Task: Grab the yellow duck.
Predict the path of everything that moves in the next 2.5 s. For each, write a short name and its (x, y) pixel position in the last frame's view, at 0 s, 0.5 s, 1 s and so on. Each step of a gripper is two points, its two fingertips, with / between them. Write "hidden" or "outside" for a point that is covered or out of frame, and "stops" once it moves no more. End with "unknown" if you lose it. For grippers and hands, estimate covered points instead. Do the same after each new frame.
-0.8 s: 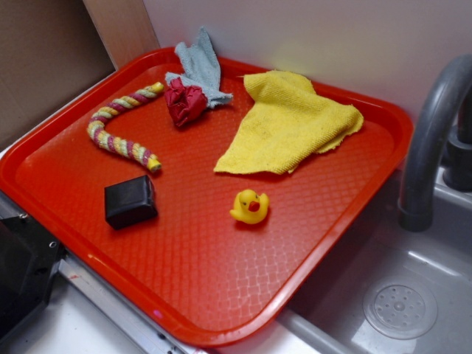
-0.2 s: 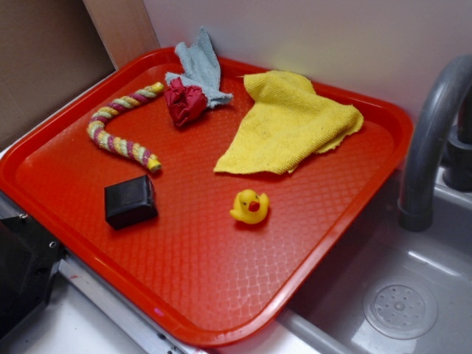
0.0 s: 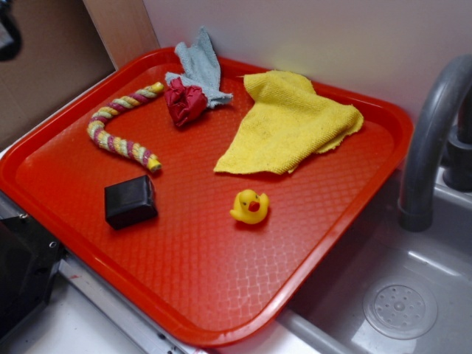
robot's right gripper: (20, 11)/(29, 39) (134, 48)/(126, 88) (213, 102)/(210, 150) (251, 166)/(246, 212) (276, 196)/(270, 243) (284, 222)/(280, 256)

